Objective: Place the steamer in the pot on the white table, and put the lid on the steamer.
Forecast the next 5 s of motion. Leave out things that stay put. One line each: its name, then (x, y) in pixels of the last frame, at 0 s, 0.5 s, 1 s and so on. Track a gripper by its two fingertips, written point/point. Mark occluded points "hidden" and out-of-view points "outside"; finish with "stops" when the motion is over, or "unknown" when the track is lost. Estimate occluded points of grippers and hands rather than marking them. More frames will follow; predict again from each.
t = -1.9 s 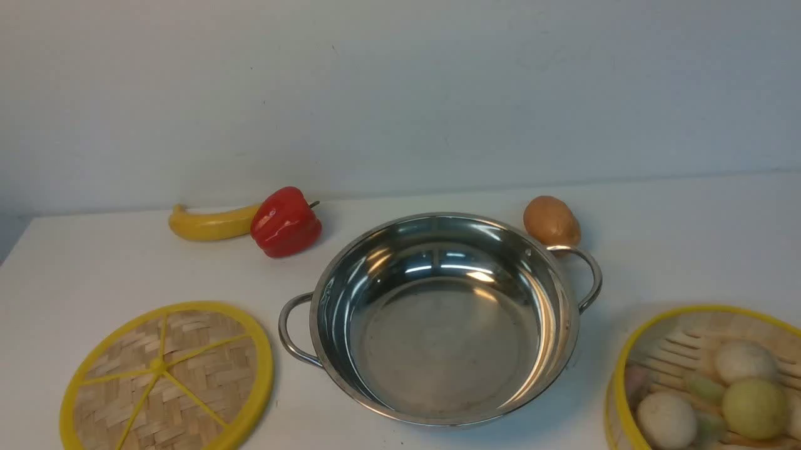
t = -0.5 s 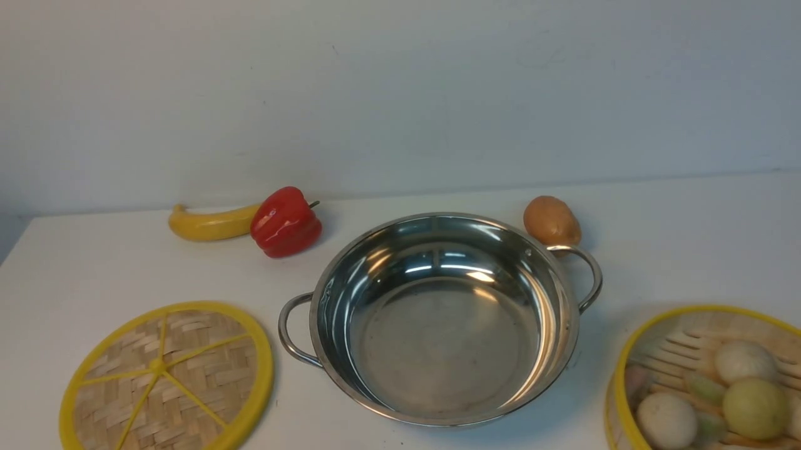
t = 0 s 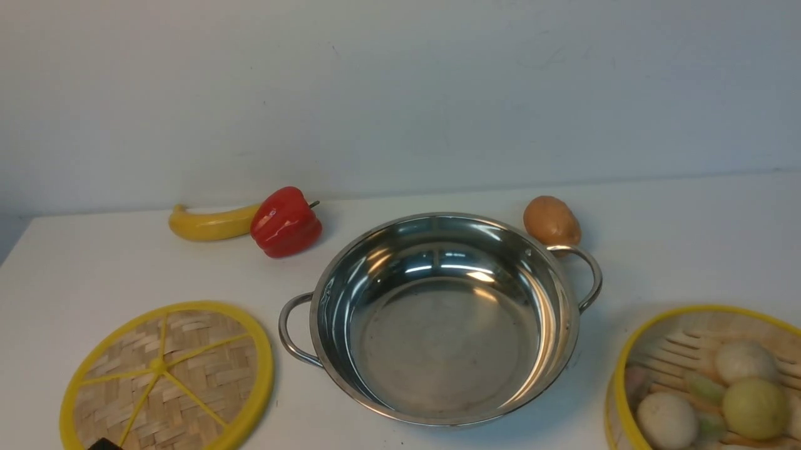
bamboo steamer with food: (728, 405) (728, 405) (728, 405) (728, 405) (728, 405) (728, 405) (728, 405) (732, 403) (756, 389) (781, 375) (745, 288)
robot's left gripper: (78, 449)/(86, 433) outside (117, 311)/(145, 303) (100, 394)/(131, 390) (99, 386)/(131, 382) (104, 386)/(135, 381) stops

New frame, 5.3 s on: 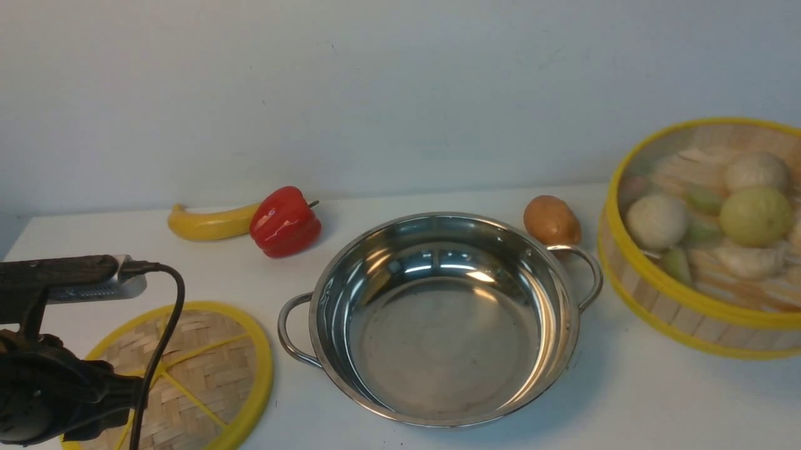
bamboo steamer with food: (723, 236) (513, 221) (429, 285) (444, 307) (446, 315) stops
yellow-rimmed woven lid: (166, 381) (166, 381) (166, 381) (166, 381) (166, 381) (166, 381) (166, 381) (166, 381) (166, 381) (166, 381) (124, 389)
robot's left gripper: (108, 385)/(139, 380) (110, 386)/(140, 380) (110, 387)/(141, 382) (110, 387)/(141, 382) (110, 387)/(141, 381) (111, 387)/(141, 381) (112, 358)/(142, 352) (150, 326)/(176, 320) (149, 333)/(175, 329) (157, 345)/(182, 342) (162, 348)/(176, 346)
robot's right gripper: outside (615, 204)/(623, 204) (521, 257)/(527, 256) (533, 274)/(539, 273) (529, 291)/(535, 290) (514, 286)/(536, 283) (497, 151)/(534, 145) outside outside outside outside

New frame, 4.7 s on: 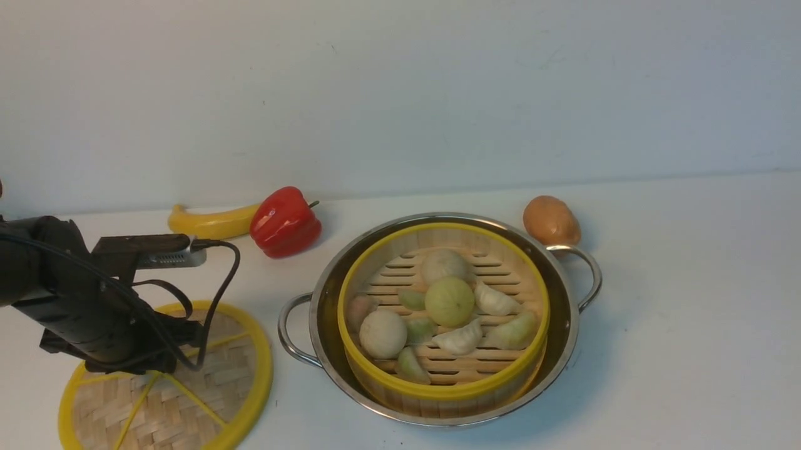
yellow-rimmed woven lid: (165, 381) (96, 394) (232, 239) (357, 268) (435, 290) (439, 302) (441, 306) (446, 309) (450, 310) (467, 304) (458, 300)
robot's left gripper: (161, 348)/(185, 344) (118, 353)/(133, 353) (227, 180)/(243, 180) (449, 210)/(463, 214) (452, 229)/(466, 233) (456, 247)/(469, 251) (462, 255)/(475, 258) (469, 258)/(482, 263) (472, 258)/(485, 263) (487, 249)/(501, 253) (479, 246)/(492, 251)

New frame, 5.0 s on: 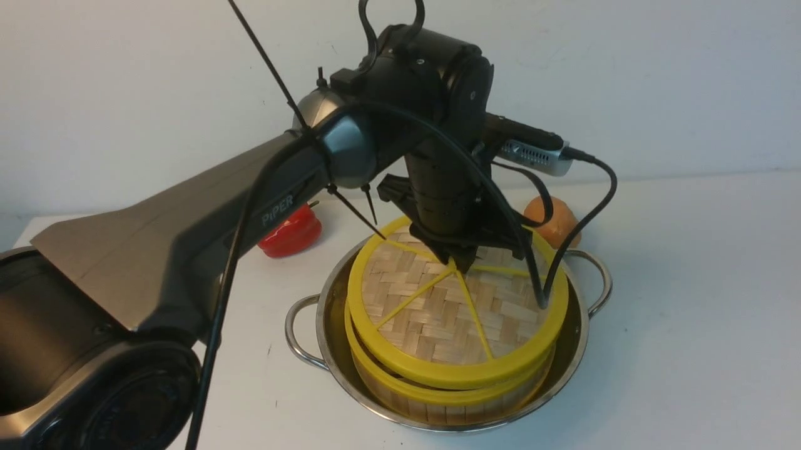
yellow-rimmed woven lid: (458, 300) (461, 301) (460, 303) (448, 309) (443, 320) (446, 314) (451, 310) stops
robot's left gripper: (479, 246)/(492, 251) (481, 247)/(495, 252) (484, 244)/(498, 248) (464, 264)/(478, 269) (462, 267)/(476, 272) (469, 258)/(482, 263) (472, 253)/(486, 257) (473, 255)/(486, 259) (469, 259)/(482, 264) (468, 256)/(483, 261) (446, 218)/(494, 237)

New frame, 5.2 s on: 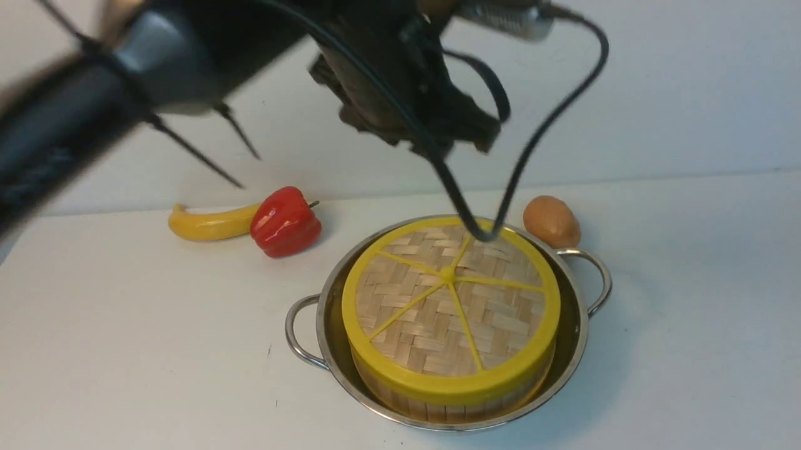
robot's left gripper: (428, 118)/(470, 131) (201, 75)/(201, 75) (56, 378)/(56, 378) (40, 402)/(40, 402) outside outside outside outside outside stops

